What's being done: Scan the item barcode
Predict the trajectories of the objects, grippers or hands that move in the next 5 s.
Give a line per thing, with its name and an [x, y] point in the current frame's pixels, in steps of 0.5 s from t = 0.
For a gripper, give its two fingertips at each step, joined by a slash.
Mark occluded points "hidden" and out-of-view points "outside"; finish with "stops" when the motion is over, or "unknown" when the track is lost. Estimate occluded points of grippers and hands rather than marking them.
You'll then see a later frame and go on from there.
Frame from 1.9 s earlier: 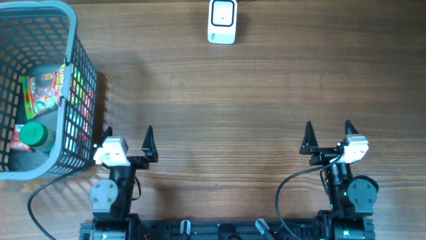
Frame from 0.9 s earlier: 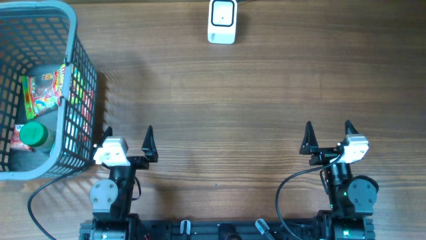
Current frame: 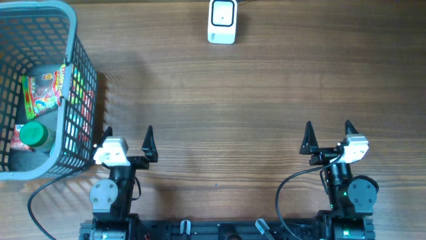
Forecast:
jar with green lid: [37, 137] [37, 137] [37, 137] [37, 137] hidden [37, 137] [37, 137] [38, 137] [39, 137] [82, 130] [152, 118]
robot's left gripper: [114, 128]/[149, 127] [114, 128]/[149, 127] [114, 128]/[148, 127] [121, 110]/[157, 116] [87, 67]/[131, 65] outside/[10, 83] [26, 152]/[32, 117] [32, 150]/[37, 117] [43, 149]/[47, 131] outside [149, 67]/[163, 51]

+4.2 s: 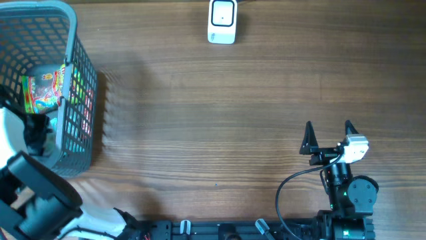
jar with green lid: [39, 137] [110, 126] [180, 114] [222, 106] stops
green Haribo candy bag: [52, 91] [52, 91] [52, 91] [52, 91] [52, 91] [52, 91] [52, 91] [51, 90] [47, 89] [44, 90] [43, 91]
robot's left gripper: [40, 150]/[44, 131] [28, 73]/[33, 50] [190, 88]/[204, 74] [216, 116]/[234, 102] [199, 76]/[232, 60] [6, 98]/[26, 53] [28, 104]/[29, 70] [50, 109]/[51, 80] [51, 111]/[56, 83] [39, 118]/[42, 89] outside

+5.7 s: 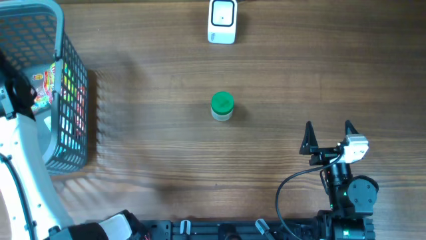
green Haribo candy bag: [43, 91] [43, 91] [42, 90] [40, 85] [52, 65] [121, 80] [148, 110] [160, 122] [173, 118] [177, 120] [177, 120]
robot's left gripper: outside [24, 108]/[16, 75] [49, 109]/[44, 78] [49, 95]/[49, 95] outside [128, 86]/[128, 86] [152, 116]/[152, 116] [154, 124]/[154, 124] [164, 133]/[180, 114] [54, 67]/[75, 26] [11, 123]/[14, 83]

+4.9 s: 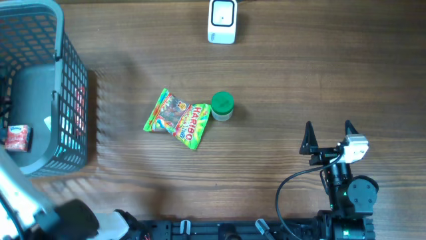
teal packet: [60, 130] [60, 130] [59, 130] [11, 91] [94, 53] [253, 57] [266, 109] [268, 116] stops
robot's left gripper: [1, 122]/[3, 79] [46, 146]/[56, 114] [62, 144]/[66, 133] [13, 102]/[14, 102] [54, 54]/[55, 54] [256, 67]/[257, 67] [264, 110]/[264, 110] [243, 113]/[274, 111] [233, 54]/[272, 46] [190, 24]/[230, 9] [124, 3]/outside

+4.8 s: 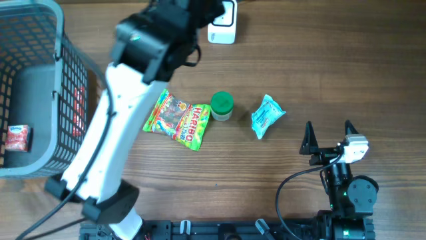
robot's left gripper: [163, 11]/outside [104, 2]/outside [102, 3]/outside outside outside [14, 124]/[12, 85] [6, 143]/[6, 110] [16, 147]/[20, 116] [11, 150]/[15, 118] [22, 150]/[26, 126] [24, 117]/[27, 105]

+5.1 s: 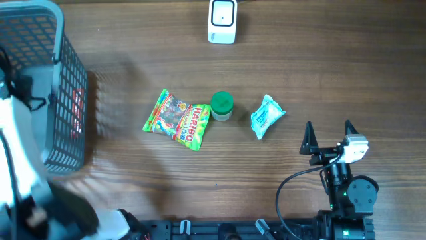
small red and white pack: hidden [132, 45] hidden hidden [220, 152] stops
long red snack packet: [77, 113] hidden [77, 113] [77, 113] [77, 113] [77, 113] [77, 113] [77, 113] [78, 113] [126, 109] [187, 104]
robot's left gripper: [10, 101]/[13, 87] [134, 63]/[144, 53] [227, 130]/[241, 124] [212, 153]/[238, 141] [154, 108]/[182, 81] outside [54, 122]/[56, 89] [72, 128]/[80, 98] [82, 123]/[82, 122] [32, 95]/[32, 93] [128, 64]/[129, 63]

